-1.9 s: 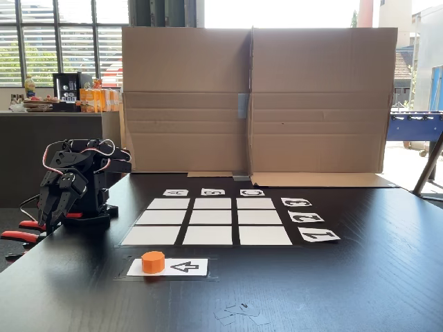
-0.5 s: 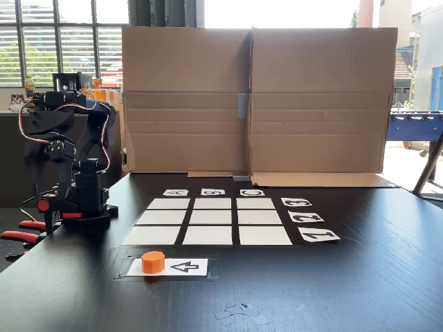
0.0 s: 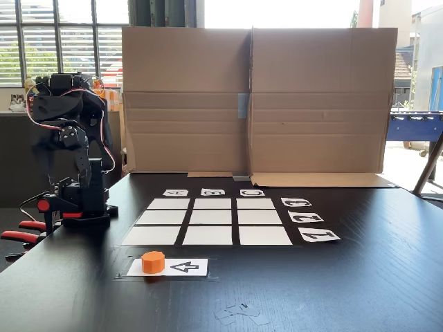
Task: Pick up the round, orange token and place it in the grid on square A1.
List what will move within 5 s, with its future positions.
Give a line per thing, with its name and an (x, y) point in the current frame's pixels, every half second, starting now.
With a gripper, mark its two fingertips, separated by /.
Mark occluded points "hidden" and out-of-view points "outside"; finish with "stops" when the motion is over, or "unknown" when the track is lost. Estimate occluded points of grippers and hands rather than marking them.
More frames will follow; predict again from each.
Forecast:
black robot gripper: (52, 186)/(86, 188) (96, 218)/(135, 212) (125, 249)/(167, 241) (132, 257)/(174, 248) (136, 264)/(179, 253) (138, 266)/(180, 256) (137, 268)/(178, 256) (132, 274)/(175, 261) (134, 276)/(176, 263) (138, 274)/(179, 263) (143, 273)/(182, 263)

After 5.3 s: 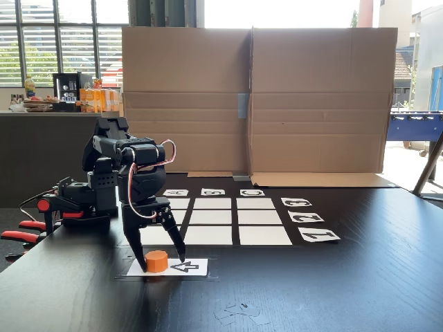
orange token: (156, 261) (157, 261) (158, 261) (159, 261) (159, 261) (160, 260) (161, 260) (160, 252) (157, 233) (155, 227) (154, 229)
black robot gripper: (145, 272)/(183, 263) (146, 272)/(183, 263) (147, 270)/(178, 263) (148, 263)/(175, 257) (148, 259)/(182, 250) (148, 261)/(187, 250) (149, 264)/(181, 256) (148, 258)/(172, 253) (146, 238)/(168, 233) (144, 231)/(166, 227) (144, 233)/(165, 229)

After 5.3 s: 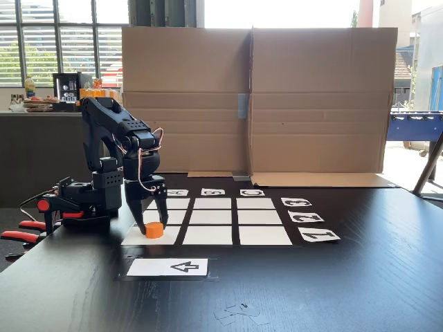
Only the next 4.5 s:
black robot gripper: (144, 234)/(164, 230) (142, 226)/(172, 218) (122, 191)/(156, 180) (75, 196)/(98, 193) (50, 214)/(62, 214) (45, 227)/(48, 227) stops

